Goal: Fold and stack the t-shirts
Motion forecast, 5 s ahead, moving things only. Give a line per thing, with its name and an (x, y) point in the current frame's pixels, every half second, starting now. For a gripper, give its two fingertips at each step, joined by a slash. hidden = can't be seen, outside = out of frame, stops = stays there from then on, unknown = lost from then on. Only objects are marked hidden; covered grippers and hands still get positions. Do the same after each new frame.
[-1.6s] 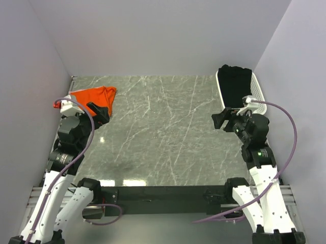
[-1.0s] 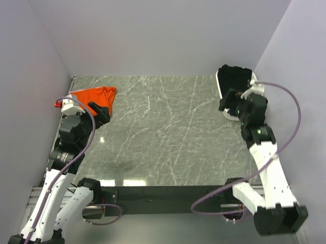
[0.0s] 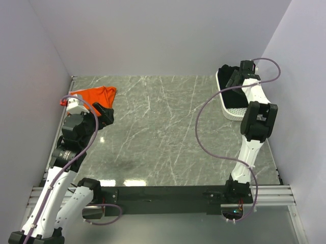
black t-shirt with blue star: (235, 86) (235, 86) (235, 86) (235, 86) (232, 89) (233, 93) (222, 92) (183, 113) (166, 131) stops
robot's left gripper: (96, 117)/(112, 110) (96, 117)/(112, 111) (97, 117)/(113, 111) (96, 118)/(112, 112) (96, 118)/(112, 112) (96, 118)/(112, 112) (96, 118)/(113, 112) (97, 118)/(113, 112) (111, 121)/(128, 117) (137, 131)/(152, 132) (152, 149)/(168, 152)
robot's right gripper: (230, 88)/(242, 94) (227, 97)/(239, 102) (229, 98)/(238, 102) (234, 100)/(234, 100) (233, 91)/(233, 91) (235, 87)/(235, 87) (229, 61)/(229, 61) (194, 70)/(209, 69) (197, 103)/(211, 105) (205, 110)/(218, 113) (201, 111)/(215, 114)

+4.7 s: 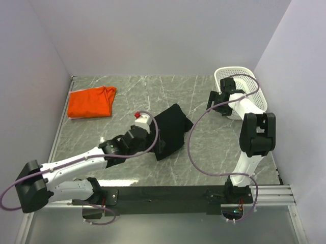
black t-shirt with blue star: (166, 131) (166, 131) (166, 131) (168, 129) (179, 120) (191, 115) (204, 124) (200, 126) (199, 127) (191, 123) (183, 119)
robot's left gripper: (148, 140)/(163, 143) (154, 150)/(170, 154) (160, 147)/(176, 152) (167, 149)/(169, 150) (141, 120)/(141, 120) (116, 118)/(131, 113) (138, 130)/(155, 130) (139, 127)/(152, 125) (145, 124)/(155, 123) (149, 124)/(149, 124) (115, 97)/(115, 97)
robot's right gripper: (208, 111)/(222, 114) (194, 118)/(207, 120) (185, 123)/(197, 125) (188, 127)/(188, 127) (195, 89)/(195, 89) (218, 77)/(218, 77) (208, 80)/(208, 80) (206, 90)/(207, 90) (209, 93)/(209, 93) (209, 95)/(209, 95) (219, 89)/(219, 89)

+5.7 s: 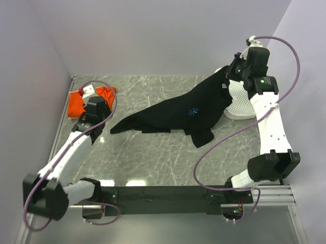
black t-shirt with blue star: (185, 110) (182, 114) (182, 114) (182, 114) (182, 115) (174, 112) (159, 108) (161, 114) (162, 120) (163, 124) (163, 124)
robot's left gripper: (100, 112)/(106, 109) (107, 127)/(116, 122) (110, 132)/(118, 128) (111, 132)/(118, 129) (117, 132)/(117, 132) (110, 100)/(110, 100) (85, 88)/(85, 88) (89, 91)/(89, 91) (100, 104)/(100, 104) stops
robot's right gripper: (226, 70)/(226, 70) (221, 82)/(221, 82) (220, 82)/(220, 82) (219, 83)/(219, 83) (220, 85)/(220, 85) (221, 85)/(221, 85) (236, 77)/(236, 77) (243, 72)/(243, 72) (200, 101)/(213, 103) (183, 141)/(193, 140) (171, 149)/(181, 147)

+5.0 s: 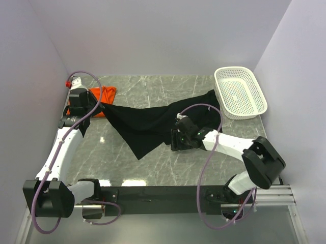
black t-shirt with blue star: (163, 124) (163, 124) (163, 123) (163, 123) (162, 122) (162, 121) (163, 114) (190, 121) (199, 131) (172, 109) (174, 53)
robot's left gripper: (101, 104)/(101, 104) (102, 104)/(102, 104) (102, 104)/(102, 104) (102, 104)/(102, 104) (103, 104)/(103, 104) (104, 104)/(104, 104) (103, 90)/(103, 90) (90, 75)/(90, 75) (104, 81)/(104, 81) (115, 57)/(115, 57) (100, 42)/(100, 42)
robot's right gripper: (171, 149)/(181, 147) (172, 147)/(181, 146) (178, 147)/(178, 147) (187, 134)/(187, 134) (188, 135)/(188, 135) (191, 116)/(191, 116) (223, 79)/(223, 79) (287, 65)/(287, 65) (257, 68)/(257, 68) (212, 31)/(212, 31) (249, 12)/(249, 12)

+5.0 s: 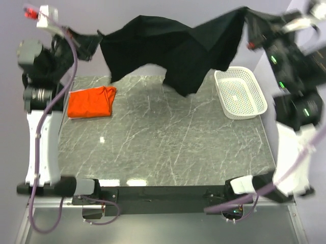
black t-shirt with blue star: (173, 49) (181, 108) (175, 123) (175, 123) (175, 123) (173, 124) (168, 123) (167, 123) stops
robot's left gripper: (101, 39)/(101, 39) (112, 107)/(116, 106) (116, 107)/(126, 106) (150, 118)/(159, 117) (147, 118)/(156, 116) (138, 115)/(146, 112) (131, 116)/(139, 113) (127, 116)/(135, 113) (153, 111)/(163, 111) (158, 122)/(167, 122) (160, 119)/(170, 119)
robot's right gripper: (246, 9)/(246, 9) (214, 114)/(214, 114) (212, 133)/(222, 129) (199, 125)/(209, 126) (190, 120)/(199, 122) (181, 117)/(189, 118) (168, 118)/(176, 118) (168, 115)/(176, 115) (194, 116)/(204, 118) (193, 118)/(202, 119) (188, 112)/(197, 113)

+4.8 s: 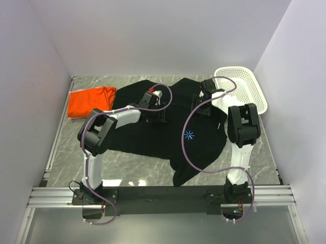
robot's left gripper: (159, 121)/(168, 120) (162, 116)/(172, 116) (163, 112)/(173, 112) (138, 105)/(150, 104) (109, 139)/(121, 132) (104, 148)/(112, 140) (105, 152)/(111, 146) (108, 148)/(109, 147) (109, 143)/(109, 143) (108, 136)/(108, 136) (109, 135)/(109, 135)
robot's right gripper: (190, 114)/(199, 116) (186, 107)/(195, 109) (187, 106)/(197, 107) (199, 104)/(211, 105) (202, 134)/(214, 135) (199, 138)/(210, 139) (198, 136)/(209, 136) (197, 136)/(208, 136) (187, 146)/(197, 144) (182, 175)/(193, 174) (181, 177)/(193, 177)

